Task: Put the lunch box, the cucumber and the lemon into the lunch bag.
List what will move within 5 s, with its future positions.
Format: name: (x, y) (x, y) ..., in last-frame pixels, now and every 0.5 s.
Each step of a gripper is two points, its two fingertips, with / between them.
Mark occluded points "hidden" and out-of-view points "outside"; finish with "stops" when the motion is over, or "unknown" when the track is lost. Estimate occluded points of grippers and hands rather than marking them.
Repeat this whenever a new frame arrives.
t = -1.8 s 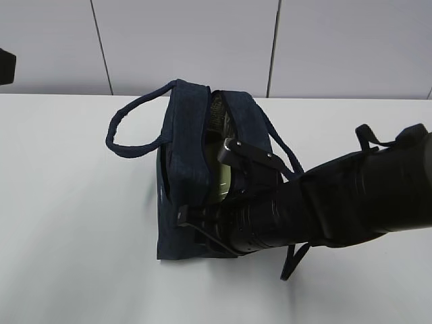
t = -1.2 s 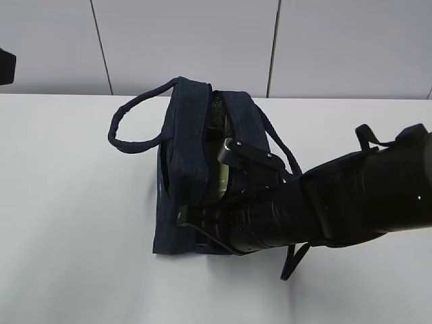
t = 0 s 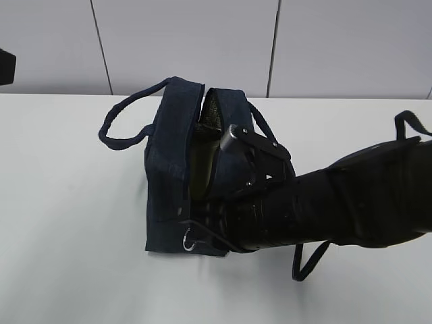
navy fabric lunch bag: (200, 167) (200, 167) (200, 167) (200, 167) (200, 167) (202, 166) (206, 165) (210, 161) (212, 158) stops
robot's left gripper: outside/(9, 68) outside/(10, 69) outside/(10, 73) outside/(10, 75) outside/(11, 78) outside/(11, 80) outside/(11, 83) stops
robot's right gripper: (190, 235)/(190, 235) (188, 219)/(188, 219) (186, 206)/(186, 206) (180, 210)/(187, 210) (164, 253)/(193, 255) (154, 235)/(182, 242) (164, 232)/(191, 239) (175, 228)/(199, 235) (195, 216)/(203, 218) (200, 216)/(200, 216) (196, 198)/(196, 198)

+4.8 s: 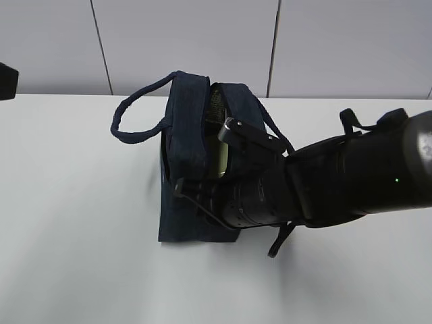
navy fabric lunch bag: (212, 158) (208, 158) (209, 158) (208, 158) (206, 158) (206, 157) (206, 156) (206, 155) (205, 154) (202, 153) (200, 153)
robot's left gripper: outside/(11, 83) outside/(11, 83) outside/(11, 83) outside/(11, 83) outside/(11, 83) outside/(12, 83) outside/(12, 83) outside/(12, 95) outside/(12, 95) outside/(12, 100) outside/(12, 101)
robot's right gripper: (199, 212)/(199, 212) (196, 205)/(196, 205) (191, 216)/(208, 219) (181, 212)/(205, 216) (186, 207)/(209, 211) (176, 219)/(200, 224) (181, 206)/(198, 210) (184, 212)/(192, 214) (185, 212)/(194, 213) (190, 213)/(190, 213) (179, 217)/(179, 217)

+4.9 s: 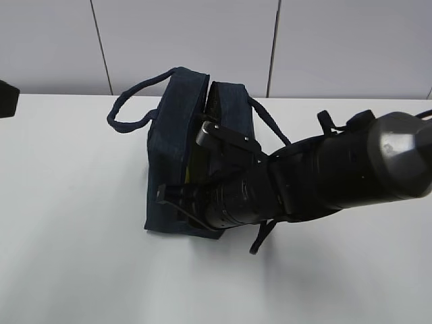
navy fabric lunch bag: (200, 153) (200, 153) (196, 158) (191, 164) (188, 167) (188, 166) (193, 163) (197, 161) (201, 160) (208, 160) (212, 161)
robot's left gripper: outside/(12, 101) outside/(12, 101) outside/(12, 102) outside/(12, 103) outside/(19, 108) (45, 169)/(63, 180) (77, 187)/(89, 204) (117, 187)/(124, 208) (147, 186)/(152, 209) (161, 194)/(163, 199) (166, 199)/(166, 199)
robot's right gripper: (178, 217)/(178, 217) (176, 214)/(176, 214) (156, 214)/(156, 214) (143, 216)/(143, 216) (142, 221)/(142, 221) (146, 208)/(146, 208) (158, 195)/(158, 195) (171, 189)/(171, 189) (175, 182)/(175, 182) (175, 184)/(175, 184) (173, 191)/(173, 191)

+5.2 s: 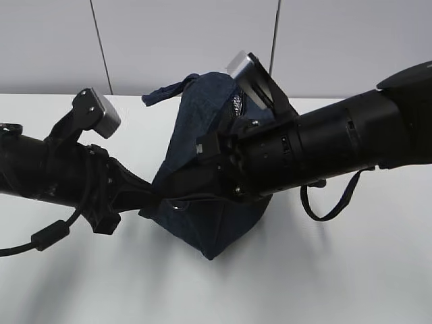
navy fabric lunch bag: (213, 161) (207, 155) (205, 145) (205, 138) (205, 136) (205, 136) (204, 137) (204, 143) (204, 143) (204, 141) (203, 157)
robot's left gripper: (161, 197)/(161, 198) (153, 189)/(153, 189) (150, 168)/(150, 168) (153, 158)/(153, 158) (154, 162)/(154, 162) (155, 165)/(155, 165) (156, 169)/(156, 169) (155, 174)/(155, 174) (155, 175)/(155, 175) (155, 174)/(155, 174) (151, 185)/(151, 185)
robot's right gripper: (164, 191)/(173, 194) (153, 170)/(170, 176) (151, 170)/(166, 175) (164, 162)/(183, 169) (168, 159)/(191, 169) (179, 145)/(201, 157) (188, 142)/(207, 152) (175, 168)/(190, 175) (184, 174)/(184, 174) (185, 157)/(185, 157) (175, 162)/(175, 162)

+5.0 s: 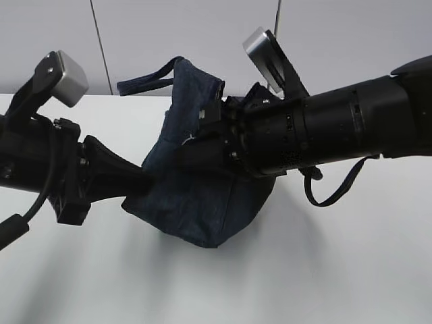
navy fabric lunch bag: (203, 157) (203, 166) (204, 164) (202, 162) (199, 161) (197, 165) (197, 169) (196, 172) (197, 173) stops
robot's left gripper: (151, 184)/(151, 184) (153, 198)/(153, 198) (155, 206)/(155, 206) (153, 209)/(153, 209) (152, 211)/(152, 211) (148, 223)/(148, 223) (146, 229)/(146, 229) (147, 234)/(147, 234) (146, 238)/(146, 238) (146, 233)/(149, 244) (145, 232)/(154, 251)
robot's right gripper: (175, 161)/(175, 161) (174, 163)/(174, 163) (175, 156)/(175, 156) (174, 136)/(174, 136) (177, 107)/(177, 107) (179, 98)/(179, 98) (194, 89)/(194, 89) (196, 89)/(196, 89) (200, 87)/(200, 87) (197, 88)/(197, 88) (194, 92)/(194, 92)

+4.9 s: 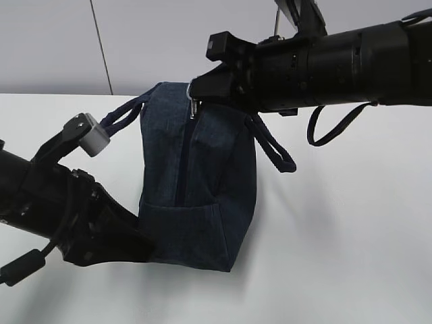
navy fabric lunch bag: (197, 175) (195, 176) (190, 174) (190, 170) (194, 171) (195, 178) (195, 185) (190, 191) (189, 194) (188, 197) (186, 199)
robot's left gripper: (145, 234)/(154, 253) (136, 187)/(148, 201) (134, 138)/(150, 143) (150, 130)/(164, 132) (166, 148)/(167, 148) (164, 168)/(164, 168) (165, 178)/(165, 178) (157, 193)/(157, 193) (157, 201)/(157, 201) (157, 206)/(157, 206) (155, 204)/(157, 206)
robot's right gripper: (194, 91)/(194, 91) (193, 94)/(193, 94) (190, 96)/(190, 96) (189, 97)/(189, 97) (191, 98)/(191, 98) (202, 94)/(202, 94) (212, 98)/(212, 98) (201, 93)/(201, 93) (217, 82)/(217, 82) (214, 90)/(214, 90) (212, 92)/(212, 92)

